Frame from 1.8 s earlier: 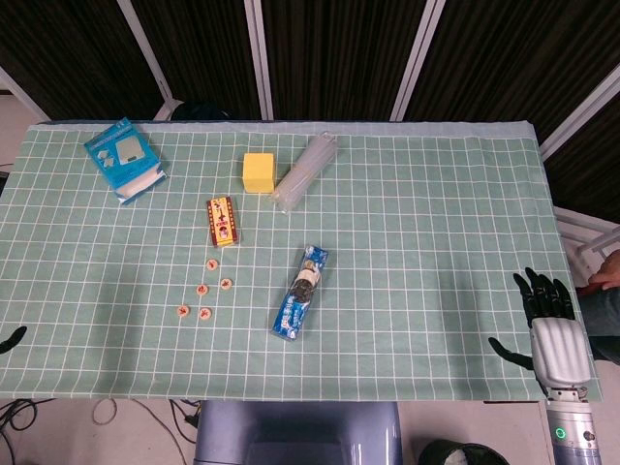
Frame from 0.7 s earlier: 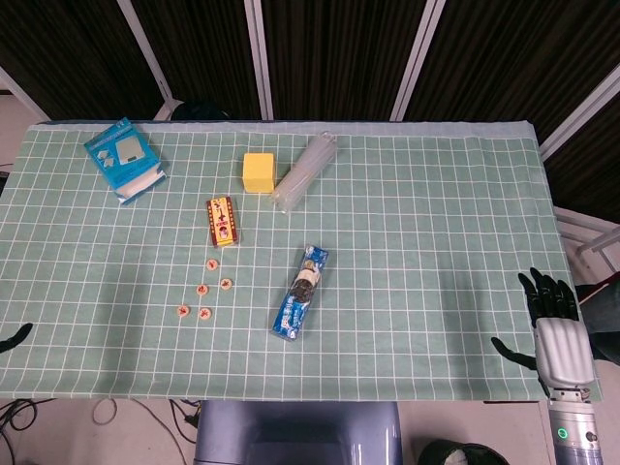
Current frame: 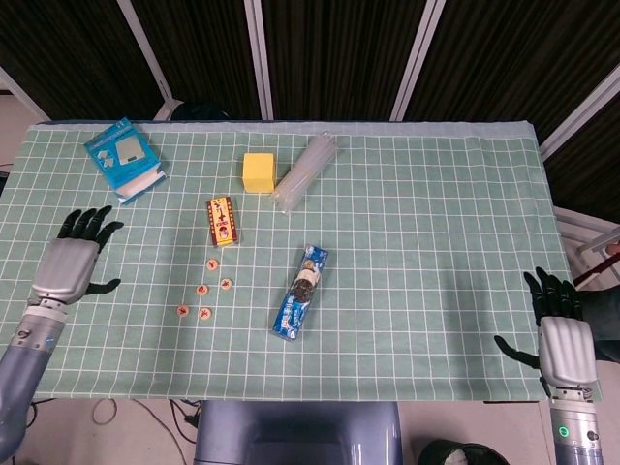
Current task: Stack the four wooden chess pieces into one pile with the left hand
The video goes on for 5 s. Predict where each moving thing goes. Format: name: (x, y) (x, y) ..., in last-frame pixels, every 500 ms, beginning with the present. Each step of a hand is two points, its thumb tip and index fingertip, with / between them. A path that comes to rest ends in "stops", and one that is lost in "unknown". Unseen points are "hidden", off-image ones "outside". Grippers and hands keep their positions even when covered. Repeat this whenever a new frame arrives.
round wooden chess piece: (226, 284) (226, 284) (226, 284) (226, 284) (226, 283) (227, 282) (226, 282) (211, 282) (202, 285) stops
left robot hand: (119, 281)/(123, 224) (179, 283)/(188, 242) (207, 289)/(215, 260) (219, 293)/(227, 268) (225, 291)/(232, 271) (225, 289)/(232, 271) (224, 289)/(232, 270) (209, 289)/(215, 271) (199, 292)/(205, 274) (199, 295)/(206, 277) (201, 296)/(207, 278)
right robot hand: (495, 337)/(525, 272) (499, 335)/(532, 271) (501, 333)/(535, 270) (502, 333)/(537, 270) stops

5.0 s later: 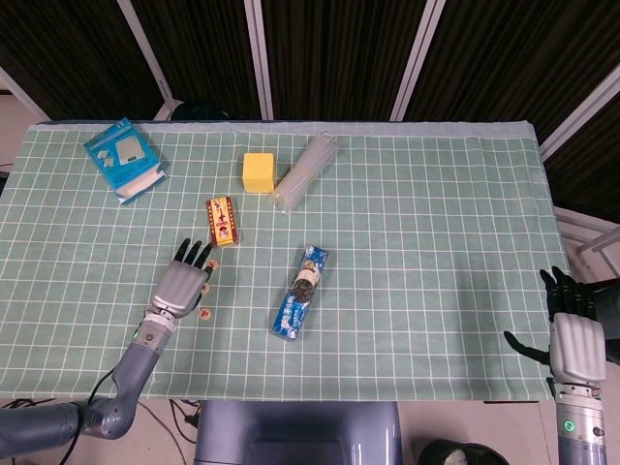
left robot hand: (201, 296)/(207, 278) (201, 297)/(208, 279) (204, 297)/(212, 278) (206, 298)/(215, 279) (207, 300)/(217, 281) (207, 300)/(216, 282) (204, 300)/(214, 282) (202, 299)/(211, 280) (200, 292)/(208, 270) (201, 278)/(206, 253) (207, 276)/(212, 250)

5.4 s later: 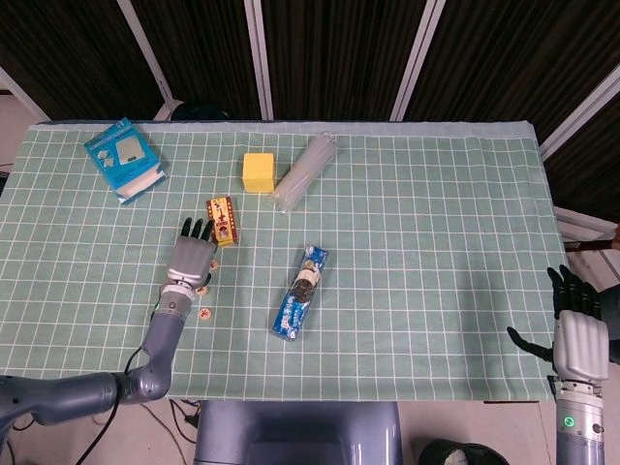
round wooden chess piece: (212, 264) (212, 264) (212, 264) hidden hidden hidden (201, 271) (201, 284) stops
left robot hand: (209, 275)/(213, 252) (208, 274)/(213, 253) (209, 274)/(215, 254) (209, 274)/(215, 254) (209, 274)/(215, 254) (206, 273)/(212, 253) (199, 279)/(204, 258) (198, 292)/(204, 271) (200, 295)/(206, 275) stops

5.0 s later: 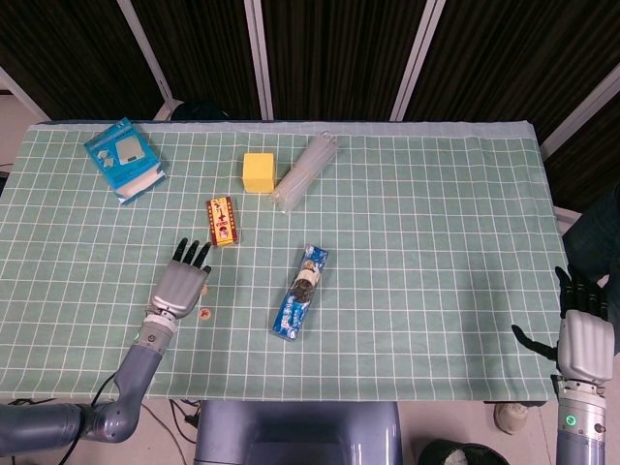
left robot hand: (200, 296)/(206, 276) (200, 296)/(207, 276) (200, 296)/(207, 277) (194, 298)/(201, 276) (173, 305)/(179, 280) (162, 317)/(168, 292) (174, 320)/(181, 298) (178, 319)/(184, 299) stops

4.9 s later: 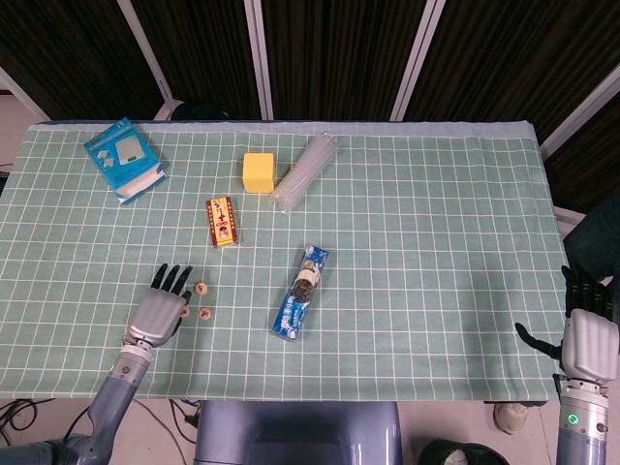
round wooden chess piece: (184, 311) (184, 312) (184, 311) (184, 292) (194, 283) (201, 286) stops
left robot hand: (181, 319)/(187, 300) (182, 320)/(188, 301) (182, 318)/(188, 300) (183, 300)/(188, 282) (193, 290)/(199, 272) (199, 293)/(205, 275) (199, 294)/(204, 276) (198, 295)/(203, 276) (198, 295)/(203, 276) (199, 295)/(204, 277) (200, 294)/(206, 272)

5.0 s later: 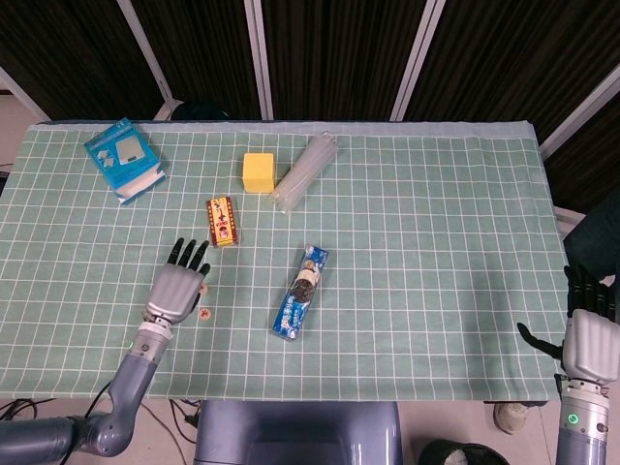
left robot hand: (200, 294)/(206, 272) (193, 310)/(202, 282) (201, 315)/(213, 289) (206, 320)/(220, 294) (200, 321)/(215, 295) (199, 322)/(213, 296) (200, 320)/(212, 298) (202, 320)/(213, 301) stops

